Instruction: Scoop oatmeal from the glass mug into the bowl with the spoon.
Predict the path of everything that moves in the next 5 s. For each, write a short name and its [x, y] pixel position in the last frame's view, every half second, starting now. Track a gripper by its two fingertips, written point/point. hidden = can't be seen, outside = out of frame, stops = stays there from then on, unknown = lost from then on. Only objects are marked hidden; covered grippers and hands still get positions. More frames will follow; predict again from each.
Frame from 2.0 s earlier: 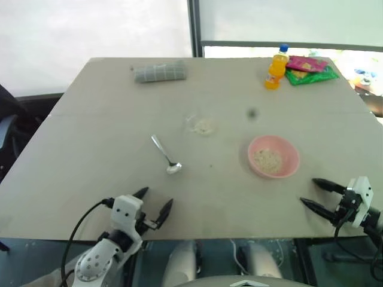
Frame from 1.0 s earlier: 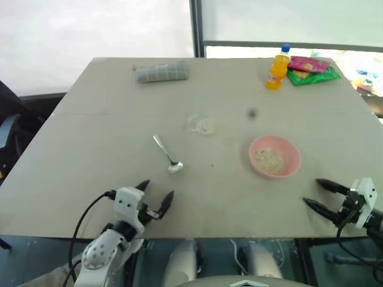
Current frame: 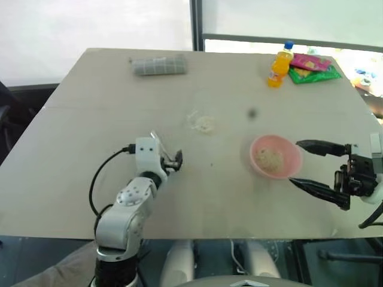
metal spoon: [167, 155] [171, 149] [159, 149] [149, 129] [201, 138] [220, 146] [223, 147] [254, 130] [267, 121] [270, 117] [269, 119]
left gripper: [152, 149]/[181, 150] [150, 154]/[174, 154] [156, 152]/[160, 152] [147, 136]/[151, 136] [195, 144]/[199, 146] [211, 152]/[215, 154] [211, 151]/[218, 159] [173, 130]/[196, 143] [170, 112]/[195, 124] [174, 101]/[197, 112] [179, 105]/[193, 112]
right gripper: [296, 143]/[289, 179] [293, 145]/[286, 181] [291, 146]/[282, 179] [280, 129]/[271, 161] [245, 132]/[233, 145] [230, 124]/[219, 129] [226, 122]/[223, 125] [261, 107]/[259, 109] [275, 98]/[272, 99] [278, 94]/[276, 96] [277, 96]/[275, 98]

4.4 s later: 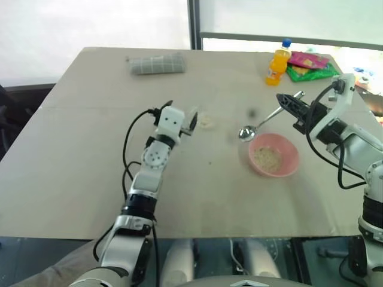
metal spoon: [270, 117] [269, 118] [268, 120] [267, 119] [273, 78] [256, 103] [256, 117] [272, 112] [288, 106] [291, 106] [290, 114]
glass mug: [204, 114] [204, 114] [205, 114] [204, 110] [218, 115] [233, 121] [241, 124] [246, 126] [250, 127] stops
left gripper: [173, 100]/[197, 112] [178, 104]/[194, 112] [183, 108]/[191, 111] [185, 106]/[190, 108] [199, 103]/[203, 105] [220, 104]/[224, 107] [230, 106]/[233, 109] [235, 108]/[238, 111] stops
right gripper: [278, 94]/[276, 96] [278, 96]/[275, 97] [277, 97]/[274, 99] [276, 97]/[274, 99] [284, 49]/[281, 52] [257, 80]/[254, 83] [259, 97]/[256, 100] [280, 91]/[277, 94] [303, 86]/[300, 88] [312, 87]/[309, 90] [310, 97]/[308, 100]

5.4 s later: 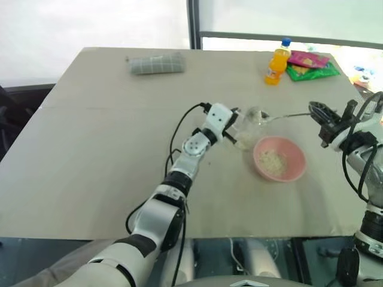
metal spoon: [289, 116] [288, 115] [288, 114] [288, 113] [287, 109] [311, 123] [316, 139] [311, 143] [303, 140] [309, 140] [315, 126]
glass mug: [249, 127] [248, 127] [248, 127] [247, 127] [246, 127] [245, 126] [242, 126] [241, 125] stops
left gripper: [236, 108]/[239, 112] [236, 108]/[239, 112] [236, 108]/[239, 112] [235, 108]/[238, 111] [233, 108]/[236, 111] [232, 107]/[235, 111] [229, 107]/[232, 110] [228, 107]/[231, 110] [228, 107]/[231, 110] stops
right gripper: [311, 102]/[308, 106] [309, 102]/[306, 106] [309, 102]/[307, 106] [309, 100]/[306, 104] [308, 95]/[306, 99] [333, 109]/[331, 114] [329, 120]/[327, 123] [316, 121]/[313, 123] [307, 118]/[303, 120] [322, 118]/[319, 120] [335, 107]/[333, 110]

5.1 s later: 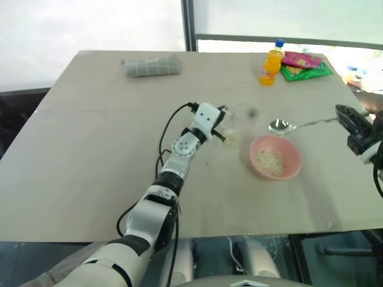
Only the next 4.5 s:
metal spoon: [316, 123] [282, 115] [261, 110] [256, 112] [240, 120] [236, 120] [226, 117] stops
glass mug: [238, 125] [236, 125] [234, 126] [233, 125] [229, 125] [228, 123] [219, 120] stops
left gripper: [224, 106]/[227, 110] [222, 107]/[225, 110] [220, 108]/[223, 111] [219, 108]/[222, 112] [214, 109]/[220, 115] [205, 107]/[216, 115] [190, 110]/[203, 120] [185, 121]/[198, 130] [164, 146]/[178, 155] [154, 168]/[177, 181]
right gripper: [337, 105]/[335, 107] [298, 94]/[295, 96] [273, 87]/[271, 89] [272, 87]/[269, 89] [269, 79]/[266, 82] [273, 78]/[270, 80] [298, 107]/[295, 109] [308, 135]/[305, 133] [347, 155]/[333, 161] [351, 165]/[336, 180]

